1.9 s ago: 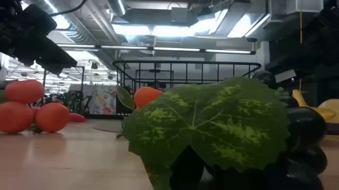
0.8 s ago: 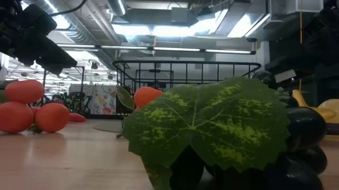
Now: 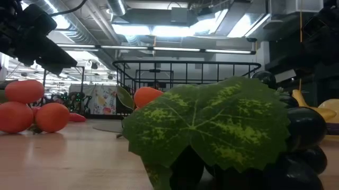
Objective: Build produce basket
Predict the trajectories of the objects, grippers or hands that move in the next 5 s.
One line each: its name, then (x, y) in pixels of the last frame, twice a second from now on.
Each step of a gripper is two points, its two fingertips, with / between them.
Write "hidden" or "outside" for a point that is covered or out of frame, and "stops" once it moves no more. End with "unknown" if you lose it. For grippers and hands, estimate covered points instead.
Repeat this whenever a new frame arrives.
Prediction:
robot's right gripper: (286, 61)/(280, 66) (284, 51)/(279, 58) (287, 6)/(278, 16) outside/(279, 9) (287, 7)/(278, 18) (288, 9)/(278, 19) outside/(269, 8) (288, 31)/(286, 39) (320, 73)/(322, 78) outside outside

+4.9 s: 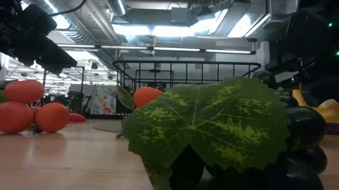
yellow pear: (334, 110) (334, 110) (334, 110) hidden hidden hidden hidden hidden (292, 86) (254, 48) (231, 28)
robot's right gripper: outside outside outside outside outside outside outside (338, 134)/(338, 134) (298, 88)/(298, 88) (265, 63)/(265, 63) (240, 37)/(240, 37)

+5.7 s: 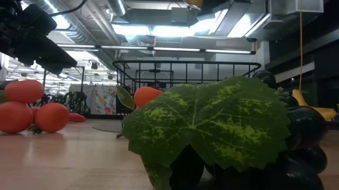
yellow pear: (198, 1) (182, 6) (165, 9) (153, 5) (158, 20) (161, 17) (164, 9) (166, 1) (188, 5) (219, 5) (193, 12)
robot's left gripper: (76, 62)/(71, 59) (76, 62)/(71, 59) (77, 62)/(72, 58) (77, 63)/(72, 59) (77, 63)/(72, 59) (77, 63)/(72, 59) (82, 48)/(79, 43) (96, 21)/(94, 16) (141, 14)/(141, 9) (161, 29)/(161, 25) (160, 30)/(161, 26)
robot's right gripper: (203, 14)/(203, 14) (187, 23)/(187, 23) (171, 31)/(171, 31) (158, 19)/(158, 19) (166, 37)/(166, 37) (160, 46)/(160, 46) (175, 40)/(175, 40) (174, 15)/(174, 15) (198, 24)/(198, 24) (230, 25)/(230, 25) (202, 17)/(202, 17)

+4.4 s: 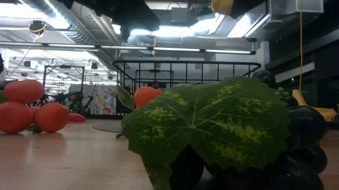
yellow pear: (225, 3) (193, 13) (192, 9) (190, 5) (188, 2) (186, 1) (183, 0) (181, 0) stops
robot's left gripper: (160, 28)/(161, 24) (160, 30)/(161, 26) (159, 32)/(160, 28) (166, 22)/(166, 17) (174, 28)/(175, 23) (175, 22)/(176, 16) (174, 25)/(176, 18) (179, 20)/(180, 11) (179, 20)/(181, 11) (179, 18)/(181, 11) (180, 14)/(180, 14)
robot's right gripper: (233, 21)/(233, 21) (203, 28)/(203, 28) (230, 17)/(230, 17) (214, 7)/(214, 7) (186, 12)/(186, 12) (179, 15)/(179, 15) (179, 13)/(179, 13) stops

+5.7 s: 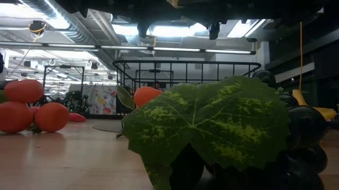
yellow pear: (179, 0) (176, 26) (177, 43) (180, 44) (181, 44) (181, 45) (181, 47) (182, 48) (181, 48) (181, 48) hidden
robot's right gripper: (178, 7)/(179, 14) (178, 19)/(180, 27) (184, 51)/(186, 58) (196, 62)/(200, 68) (234, 11)/(232, 23) outside outside (283, 2)/(273, 15) (287, 21)/(275, 32) stops

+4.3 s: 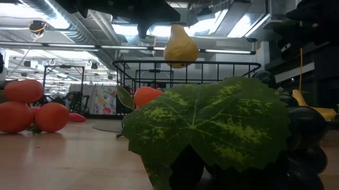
robot's left gripper: (180, 17)/(180, 17) (179, 19)/(180, 16) (174, 18)/(175, 14) (126, 31)/(124, 27) (89, 67)/(92, 67) (73, 86)/(76, 87) (76, 86)/(79, 88) (74, 83)/(83, 87) (68, 97)/(76, 102) (54, 113)/(61, 120) (64, 116)/(69, 123)

